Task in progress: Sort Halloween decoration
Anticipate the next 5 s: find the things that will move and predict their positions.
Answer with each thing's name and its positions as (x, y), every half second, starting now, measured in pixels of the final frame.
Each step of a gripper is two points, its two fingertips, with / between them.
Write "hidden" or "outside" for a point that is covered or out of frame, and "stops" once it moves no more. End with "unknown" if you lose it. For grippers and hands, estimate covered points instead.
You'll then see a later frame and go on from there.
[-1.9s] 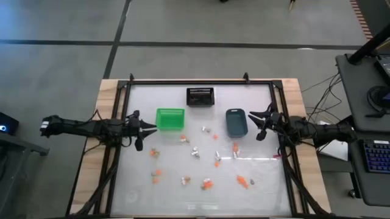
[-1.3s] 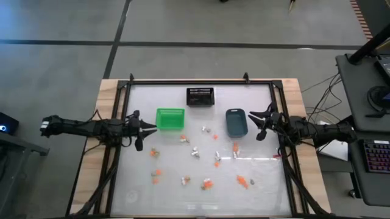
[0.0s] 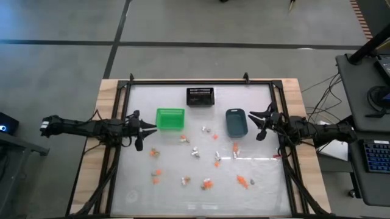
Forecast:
robot's left gripper: (157, 127)/(157, 130) (157, 127)/(157, 130) (157, 127)/(157, 130) (152, 112)/(152, 115) (160, 118)/(160, 120) stops
robot's right gripper: (246, 117)/(247, 115) (246, 117)/(247, 115) (246, 117)/(247, 115) (247, 115)/(248, 113) (246, 116)/(246, 115) (243, 114)/(243, 113) (239, 122)/(240, 121) (234, 141)/(236, 140) (236, 151)/(238, 149) (236, 154)/(236, 152) (230, 156)/(230, 153)

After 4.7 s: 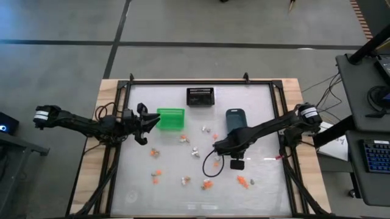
robot's right gripper: (236, 154)/(236, 152) (223, 156)/(223, 153) (217, 156)/(217, 151) (217, 154)/(217, 149) (217, 153)/(217, 150) (218, 157)/(217, 149) (218, 158)/(217, 150) (218, 157)/(218, 151) (217, 155)/(217, 153) (217, 154)/(217, 154) (215, 153)/(217, 150)

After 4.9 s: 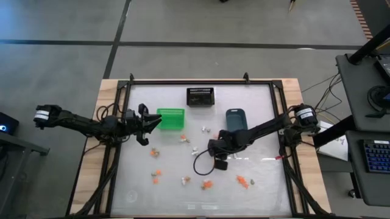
robot's right gripper: (216, 154)/(216, 151) (215, 151)/(221, 148) (214, 152)/(220, 150) (212, 153)/(218, 152) (212, 153)/(216, 152) (213, 153)/(215, 153) (211, 151)/(211, 151) (201, 131)/(201, 131) (232, 112)/(233, 112) (234, 117)/(235, 117) (235, 121)/(235, 121)

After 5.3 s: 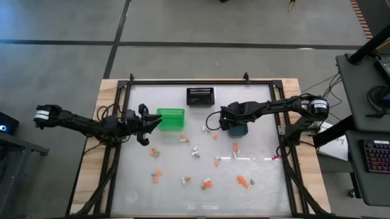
robot's left gripper: (162, 117)/(162, 120) (162, 117)/(162, 119) (162, 115)/(161, 118) (178, 130)/(178, 133) (163, 149)/(164, 152) (160, 152)/(162, 155) (158, 152)/(160, 155) (158, 147)/(161, 152) stops
robot's right gripper: (233, 121)/(234, 121) (229, 120)/(235, 118) (226, 120)/(230, 115) (221, 133)/(223, 126) (217, 134)/(220, 127) (217, 135)/(219, 128) (215, 137)/(218, 130) (215, 146)/(216, 139) stops

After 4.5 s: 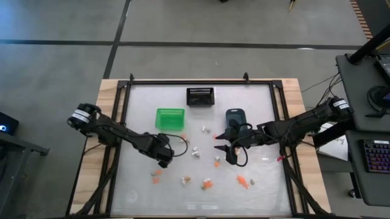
robot's left gripper: (157, 148)/(160, 152) (157, 148)/(160, 152) (157, 148)/(160, 152) (157, 148)/(160, 152) (158, 149)/(160, 152) (166, 147)/(167, 149) (180, 144)/(181, 147) (181, 122)/(182, 125) (169, 116)/(170, 119) (167, 118)/(168, 120) (167, 114)/(168, 117)
robot's right gripper: (215, 147)/(216, 139) (214, 147)/(215, 139) (214, 147)/(215, 139) (214, 147)/(215, 139) (214, 147)/(215, 139) (211, 147)/(211, 139) (200, 152)/(200, 144) (193, 146)/(194, 138) (193, 142)/(194, 134) (195, 132)/(197, 124) (199, 114)/(201, 107)

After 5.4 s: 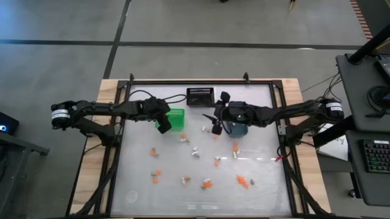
robot's left gripper: (167, 113)/(168, 116) (175, 112)/(176, 115) (176, 103)/(177, 107) (176, 118)/(176, 122) (176, 117)/(176, 121) (175, 113)/(176, 117) (176, 112)/(176, 116) (176, 112)/(176, 116) (178, 112)/(178, 116) stops
robot's right gripper: (204, 113)/(206, 105) (209, 109)/(212, 103) (213, 129)/(217, 124) (226, 147)/(230, 141) (235, 164)/(238, 157) (247, 175)/(247, 167) (238, 180)/(239, 173) (240, 181)/(241, 174) (240, 182)/(240, 174) (239, 182)/(240, 175) (235, 177)/(237, 170)

